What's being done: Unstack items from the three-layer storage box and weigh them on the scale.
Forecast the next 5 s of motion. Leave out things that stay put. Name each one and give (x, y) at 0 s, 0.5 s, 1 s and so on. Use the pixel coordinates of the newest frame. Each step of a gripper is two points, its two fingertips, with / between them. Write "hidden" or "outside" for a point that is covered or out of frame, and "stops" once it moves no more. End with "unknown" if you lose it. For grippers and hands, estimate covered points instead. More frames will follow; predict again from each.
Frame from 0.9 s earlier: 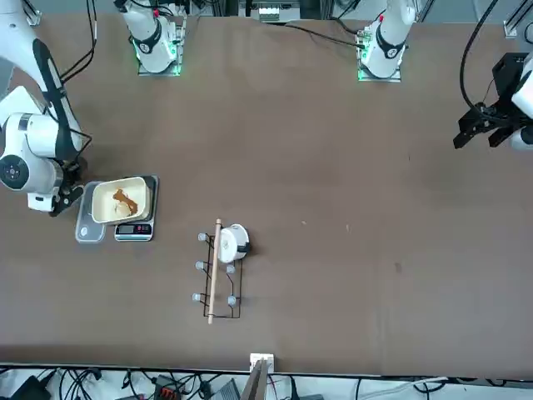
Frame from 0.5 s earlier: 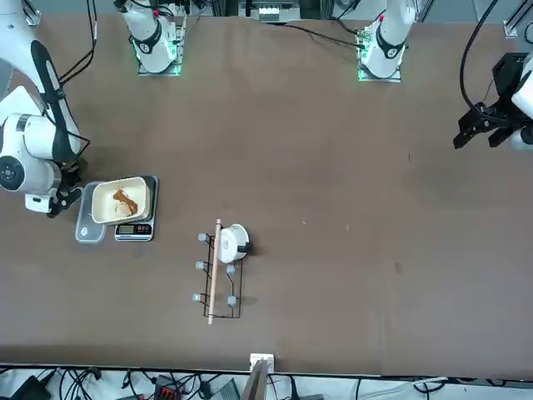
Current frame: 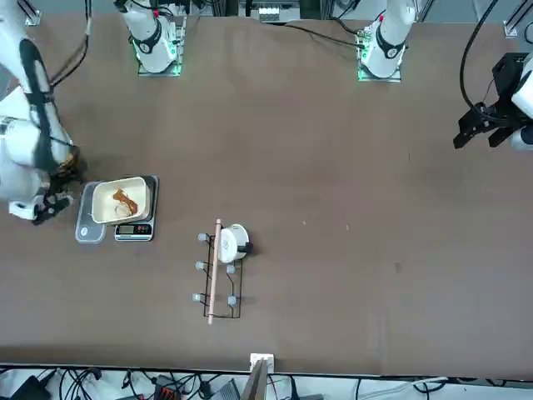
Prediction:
golden bread roll: (68, 161) (68, 161) (68, 161) (68, 161) (68, 161) (68, 160) (64, 158) (60, 156) (77, 167) (108, 189) (128, 193)
left gripper: (73, 181)/(71, 171) (70, 171)/(65, 164) (70, 169)/(66, 161) (69, 168)/(67, 158) (71, 168)/(67, 158) (71, 166)/(67, 157) (68, 165)/(63, 156) (65, 164)/(59, 155) (82, 175)/(77, 167) (113, 198)/(107, 188) (115, 199)/(102, 185)

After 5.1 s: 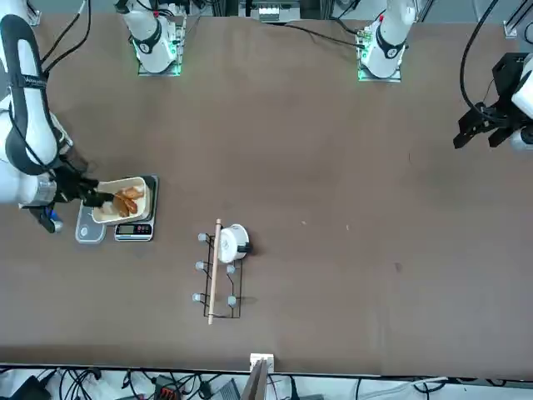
dark translucent drawer with orange knob: (63, 167) (63, 167) (63, 166) (63, 165) (61, 162) (54, 152) (48, 144) stops
left gripper: (114, 198)/(99, 182) (90, 171)/(84, 162) (86, 173)/(81, 165) (82, 174)/(78, 168) (77, 172)/(73, 167) (68, 163)/(65, 159) (62, 156)/(59, 152) (61, 155)/(57, 151) (60, 155)/(57, 151) (58, 153)/(55, 148) (57, 166)/(54, 162)

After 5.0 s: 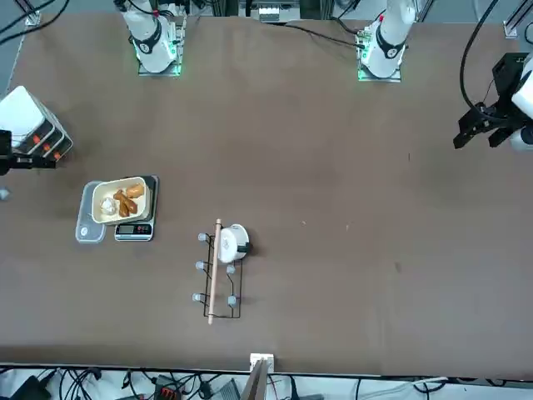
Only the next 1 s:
left gripper: (57, 166)/(54, 162) (69, 174)/(66, 168) (81, 182)/(78, 175)

